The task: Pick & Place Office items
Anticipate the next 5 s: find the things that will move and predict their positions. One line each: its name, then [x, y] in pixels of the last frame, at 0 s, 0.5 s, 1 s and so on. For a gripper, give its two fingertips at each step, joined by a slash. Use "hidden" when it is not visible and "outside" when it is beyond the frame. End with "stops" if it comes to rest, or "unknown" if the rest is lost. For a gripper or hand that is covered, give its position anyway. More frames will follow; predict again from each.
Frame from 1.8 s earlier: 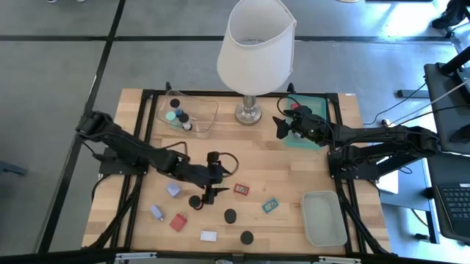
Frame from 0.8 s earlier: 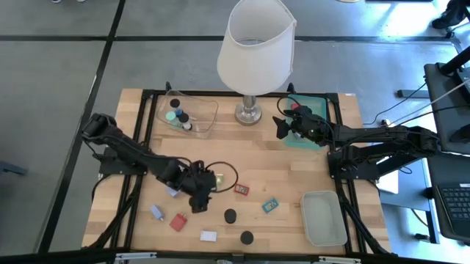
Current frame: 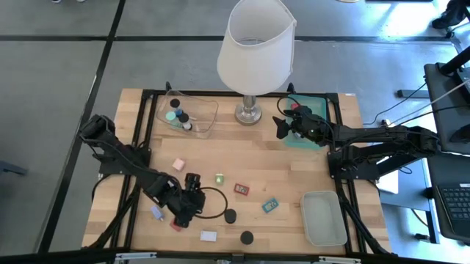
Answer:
robot's left gripper: [203, 194]/[199, 211] [202, 194]/[198, 211] [201, 194]/[197, 210] [200, 193]/[196, 208] [199, 195]/[197, 206] [211, 165]/[212, 177] [200, 116]/[204, 126] [193, 98]/[199, 107] [188, 102]/[194, 109] stops

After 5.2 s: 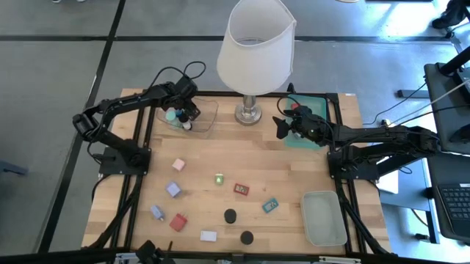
pink charger: [178, 164] [178, 164] [178, 164] [178, 164] [178, 164] hidden hidden hidden [178, 164] [181, 164] [205, 159]
robot's left gripper: [185, 99]/[192, 106] [185, 99]/[192, 107] [185, 99]/[193, 107] [187, 94]/[195, 102] [198, 133]/[203, 142] [186, 157]/[195, 165] [182, 165]/[190, 173] [176, 161]/[186, 169] [172, 162]/[185, 170] [177, 164]/[184, 170] [205, 155]/[210, 163]

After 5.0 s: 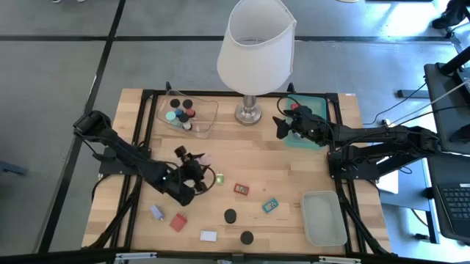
pink charger: [205, 159] [222, 152] [236, 146] [237, 147] [238, 146] [238, 145] [237, 144] [237, 143] hidden hidden hidden
robot's left gripper: [205, 155]/[210, 163] [220, 141]/[224, 149] [236, 141]/[240, 148] [237, 142]/[241, 149] [238, 140]/[242, 147] [237, 139]/[241, 147] [236, 139]/[240, 146] [236, 139]/[241, 147] [231, 140]/[239, 151] stops
robot's right gripper: [273, 117]/[284, 111] [272, 114]/[283, 108] [269, 116]/[277, 114] [269, 114]/[276, 112] [254, 139]/[259, 133] [234, 149]/[239, 141] [233, 150]/[239, 142] [235, 146]/[238, 142] [240, 140]/[243, 137] [284, 120]/[289, 118] [307, 121]/[312, 120]

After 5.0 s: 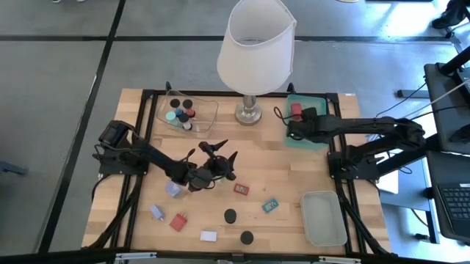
robot's left gripper: [228, 140]/[237, 151] [228, 140]/[237, 151] [228, 140]/[237, 151] [228, 140]/[237, 151] [238, 152]/[243, 165] [214, 171]/[215, 184] [185, 193]/[177, 205] [179, 192]/[170, 202] [177, 186]/[169, 196] [175, 183]/[166, 192] [178, 184]/[172, 194]
robot's right gripper: [307, 121]/[312, 120] [310, 125]/[315, 124] [307, 127]/[313, 125] [302, 125]/[311, 122] [301, 123]/[310, 118] [287, 126]/[294, 120] [272, 132]/[278, 125] [268, 131]/[275, 125] stops

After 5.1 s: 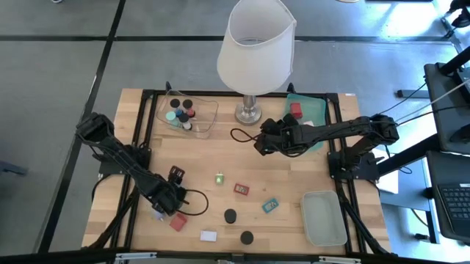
wide purple charger: hidden [195, 178] [209, 153] [218, 142] [226, 135] [236, 131] [247, 126] hidden hidden hidden hidden
robot's left gripper: [180, 184]/[175, 194] [198, 173]/[197, 182] [208, 148]/[213, 156] [213, 133]/[218, 141] [224, 132]/[229, 141] [227, 134]/[231, 143] [223, 133]/[230, 145] [218, 136]/[225, 148] stops
robot's right gripper: [265, 131]/[272, 124] [254, 132]/[261, 126] [224, 145]/[227, 137] [223, 146]/[228, 134] [223, 141]/[230, 130] [224, 138]/[228, 132] [236, 131]/[240, 126] [292, 121]/[298, 118] [307, 121]/[312, 119] stops

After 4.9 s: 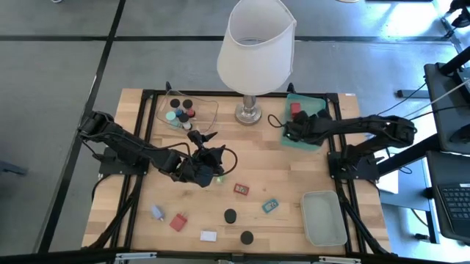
slim purple charger: [157, 212] [157, 212] [157, 212] [157, 212] [157, 212] hidden hidden hidden [214, 170] [222, 168] [225, 171]
robot's left gripper: [217, 133]/[225, 145] [217, 133]/[224, 145] [217, 132]/[224, 144] [212, 166]/[213, 180] [166, 198]/[161, 213] [160, 204]/[154, 218] [161, 203]/[155, 212] [170, 196]/[169, 202] [209, 167]/[211, 173] [221, 161]/[224, 167] [227, 163]/[229, 169]
robot's right gripper: [306, 120]/[311, 117] [305, 122]/[311, 118] [293, 125]/[302, 117] [279, 124]/[287, 116] [274, 137]/[280, 128] [272, 137]/[279, 128] [271, 137]/[278, 128] [271, 137]/[277, 128] [247, 150]/[250, 138] [234, 163]/[234, 150] [232, 173]/[230, 159]

